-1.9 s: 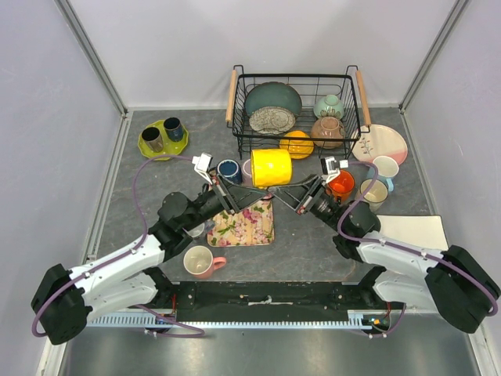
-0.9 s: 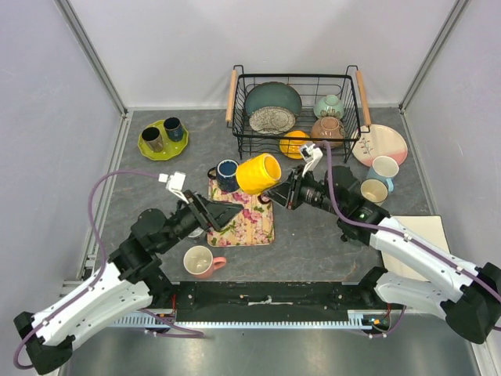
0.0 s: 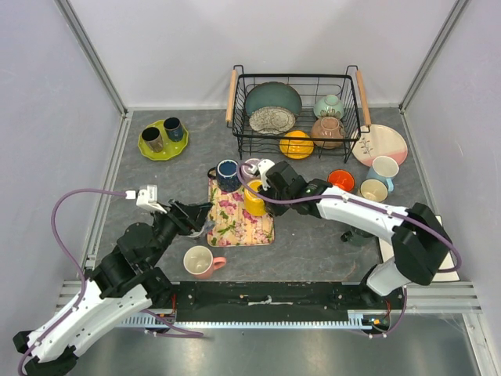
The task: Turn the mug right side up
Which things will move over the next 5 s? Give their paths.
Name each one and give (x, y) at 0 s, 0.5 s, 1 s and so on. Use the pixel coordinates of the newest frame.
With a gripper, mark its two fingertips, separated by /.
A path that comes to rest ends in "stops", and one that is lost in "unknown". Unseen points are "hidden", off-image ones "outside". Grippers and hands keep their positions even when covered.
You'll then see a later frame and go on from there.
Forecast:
robot's left gripper: (197, 204)/(211, 202) (198, 206)/(212, 205) (199, 207)/(214, 207) (201, 209)/(216, 208) (201, 209)/(217, 208) (202, 209)/(218, 208) (202, 209)/(218, 209) (206, 211)/(223, 211) stops
robot's right gripper: (270, 207)/(271, 206) (266, 205)/(267, 204) (263, 204)/(272, 197) (269, 205)/(276, 199) (273, 200)/(281, 193) (275, 195)/(284, 187) (278, 192)/(299, 180) (327, 190)/(350, 194) (332, 196)/(351, 200) (334, 196)/(346, 199) (339, 196)/(341, 197)

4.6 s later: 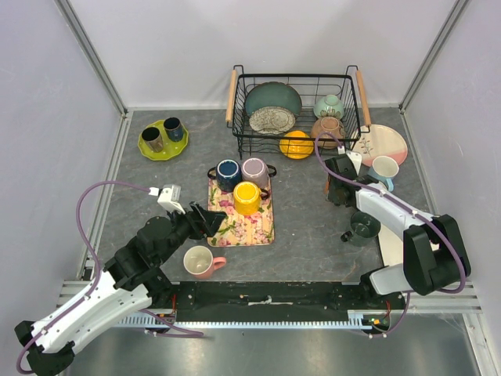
orange mug: (340, 185) (332, 183) (301, 173) (275, 160) (273, 164) (270, 168) (271, 169) (268, 177) (266, 177) (249, 180) (231, 184)
robot's left gripper: (209, 212)/(225, 212) (209, 212)/(224, 212) (219, 210)/(234, 211) (248, 205)/(257, 210) (265, 194)/(270, 200) (267, 186)/(271, 191) (270, 188)/(270, 188) (266, 197)/(266, 197) (264, 196)/(264, 196) (250, 189)/(251, 189) (217, 193)/(218, 193)
robot's right gripper: (336, 197)/(345, 199) (338, 196)/(339, 197) (304, 187)/(306, 187) (280, 180)/(280, 180) (276, 191)/(276, 191) (273, 191)/(273, 191) (272, 191)/(272, 191) (270, 201)/(270, 200) (269, 205)/(269, 203) (269, 211)/(270, 207) (273, 215)/(277, 210)

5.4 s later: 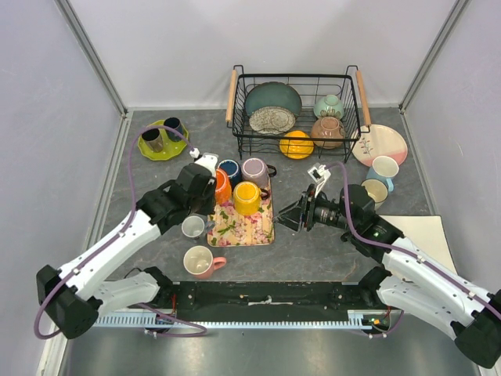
orange mug: (218, 187) (220, 190) (222, 194) stops
robot's left gripper: (212, 201)/(213, 202) (213, 205)/(214, 205) (217, 205)/(219, 205) (217, 207)/(218, 208) (215, 207)/(218, 208) (209, 205)/(214, 207) (205, 200)/(207, 201) (207, 200)/(211, 202) (206, 201)/(210, 203) (203, 199)/(206, 201) (199, 190)/(204, 192)

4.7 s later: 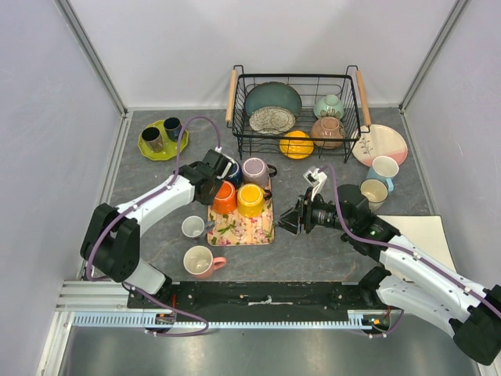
cream mug: (372, 195) (372, 195) (372, 195) (370, 195) (370, 195) (370, 195) (370, 195) (363, 193) (338, 195) (318, 199) (317, 196)
robot's left gripper: (201, 196)/(205, 198) (193, 180)/(199, 182) (217, 193)/(228, 196) (235, 199)/(246, 204) (239, 204)/(250, 208) (241, 206)/(251, 210) (241, 208)/(252, 212) (242, 209)/(252, 213) (242, 211)/(252, 215) stops
robot's right gripper: (275, 222)/(281, 216) (278, 221)/(286, 215) (327, 182)/(347, 184) (376, 178)/(398, 190) (369, 193)/(389, 204) (360, 200)/(379, 210) (360, 201)/(373, 208) (358, 202)/(360, 203) (329, 208)/(332, 208) (314, 212)/(328, 213) (313, 207)/(328, 207)

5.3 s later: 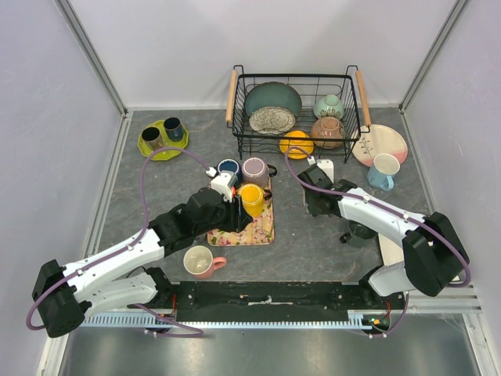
cream mug: (317, 195) (317, 194) (317, 193) (316, 193) (317, 193) (317, 193) (316, 193) (312, 195) (284, 185) (266, 178) (267, 178)
robot's left gripper: (241, 215)/(252, 218) (242, 215)/(252, 218) (242, 216)/(252, 218) (242, 216)/(252, 219) (244, 218)/(253, 220) (244, 218)/(253, 220) (244, 218)/(253, 221) (240, 221)/(249, 223) (244, 211)/(257, 214) (260, 211)/(266, 217) (266, 200)/(270, 207)
robot's right gripper: (316, 208)/(328, 207) (318, 206)/(331, 205) (319, 206)/(326, 205) (319, 205)/(321, 205) (310, 206)/(324, 206) (312, 204)/(322, 204) (319, 204)/(320, 204) (318, 206)/(320, 206) (292, 198)/(293, 198) (275, 196)/(275, 196) (275, 198)/(275, 198)

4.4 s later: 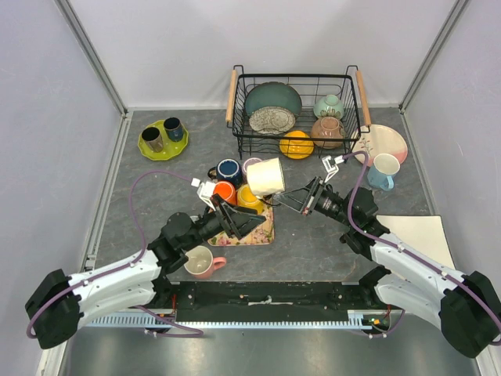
cream mug: (266, 178) (267, 178) (271, 177) (276, 178) (271, 178) (255, 185) (244, 205) (239, 217) (237, 221) (234, 224) (229, 224)
robot's left gripper: (257, 210)/(264, 217) (266, 201)/(270, 208) (271, 194)/(273, 197) (279, 194)/(279, 195) (273, 197)/(273, 197) (245, 190)/(246, 191) (228, 219)/(229, 220) (225, 226)/(227, 228) (228, 230)/(230, 232) (224, 233)/(226, 234) (219, 233)/(220, 233)
robot's right gripper: (275, 196)/(275, 196) (275, 198)/(275, 198) (278, 198)/(278, 198) (281, 199)/(281, 199) (279, 214)/(279, 210) (287, 221)/(294, 210) (295, 218)/(306, 208) (295, 220)/(306, 212) (295, 224)/(306, 216) (293, 223)/(305, 217) (287, 226)/(302, 225)

